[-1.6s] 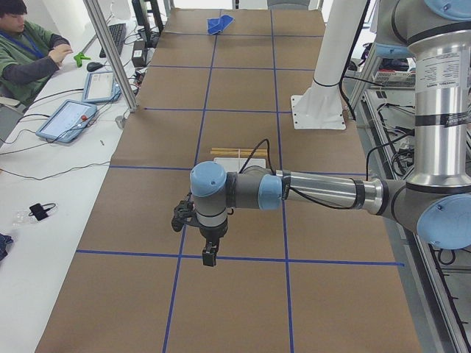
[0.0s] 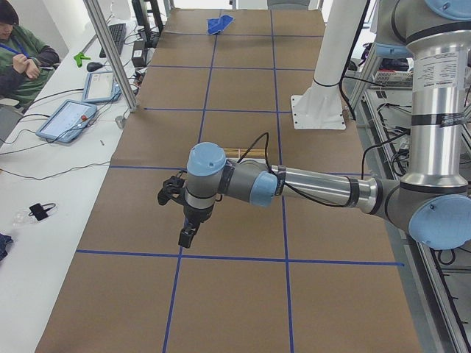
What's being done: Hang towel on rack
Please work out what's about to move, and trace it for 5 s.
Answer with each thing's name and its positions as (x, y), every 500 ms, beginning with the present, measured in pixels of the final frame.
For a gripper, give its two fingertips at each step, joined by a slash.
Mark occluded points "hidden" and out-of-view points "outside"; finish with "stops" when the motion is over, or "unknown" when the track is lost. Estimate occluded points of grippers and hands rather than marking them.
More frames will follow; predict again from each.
robot's left gripper: (187, 245)/(200, 222) (175, 238)/(191, 217) (173, 243)/(189, 222) (176, 245)/(192, 224) stops
robot's right gripper: (230, 5)/outside (229, 7)/(225, 0) (226, 16)/(221, 9) (224, 19)/(218, 13) (227, 23)/(219, 16) (225, 25)/(218, 18) (224, 26)/(217, 20) (225, 25)/(219, 21) (222, 23)/(220, 22) (219, 18)/(219, 18) (216, 12)/(216, 12)

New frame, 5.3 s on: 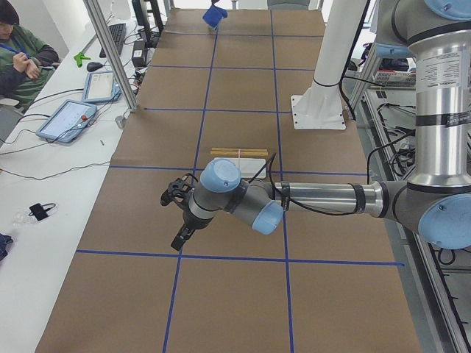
blue and gray towel: (214, 16) (210, 10) (211, 23) (213, 38) (215, 53) hidden hidden hidden hidden (226, 85) (226, 85)
robot's left gripper: (177, 245)/(193, 224) (178, 236)/(194, 215) (173, 212)/(187, 190) (175, 172)/(187, 151) (187, 140)/(193, 119) (202, 117)/(203, 97) (213, 104)/(212, 85) (224, 93)/(221, 75) (224, 88)/(220, 72) (223, 88)/(219, 74) (224, 88)/(221, 76)
robot's right gripper: (213, 8)/(213, 8) outside (205, 10)/(205, 10) (209, 26)/(209, 26) (215, 42)/(214, 42) (222, 53)/(221, 53) (227, 66)/(227, 65) (229, 72)/(228, 72) stops

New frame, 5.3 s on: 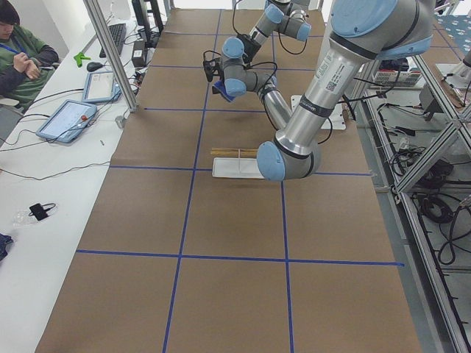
blue and gray towel: (226, 85) (226, 86) (227, 87) (224, 93) (220, 101) (217, 120) (220, 133) (227, 143) (227, 152) (227, 162) (227, 167)
robot's left gripper: (223, 85)/(222, 79) (223, 83)/(223, 82) (223, 82)/(223, 82) (221, 83)/(221, 83) (217, 90)/(217, 90) (212, 106)/(212, 106) (213, 126)/(213, 126) (222, 143)/(222, 142) (222, 160)/(222, 160) (219, 168)/(221, 157) (210, 181)/(216, 161)
robot's right gripper: (231, 74)/(231, 73) (232, 75)/(232, 74) (233, 75)/(231, 73) (228, 68)/(219, 59) (213, 55)/(206, 46) (200, 44)/(196, 36) (201, 31)/(196, 24) (203, 28)/(198, 21) (206, 27)/(202, 20) (210, 24)/(207, 16) (220, 20)/(217, 12)

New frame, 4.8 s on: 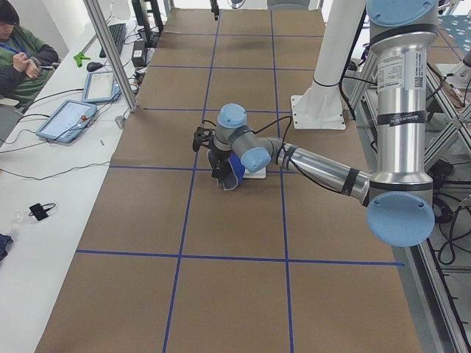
robot's left gripper: (214, 175)/(219, 156) (201, 196)/(209, 176) (190, 225)/(204, 205) (196, 264)/(210, 240) (209, 263)/(220, 238) stops
robot's right gripper: (216, 20)/(213, 13) (224, 18)/(222, 11) (226, 15)/(226, 8) (227, 8)/(226, 1) (227, 6)/outside (227, 6)/outside (226, 6)/outside (226, 7)/(224, 0) stops

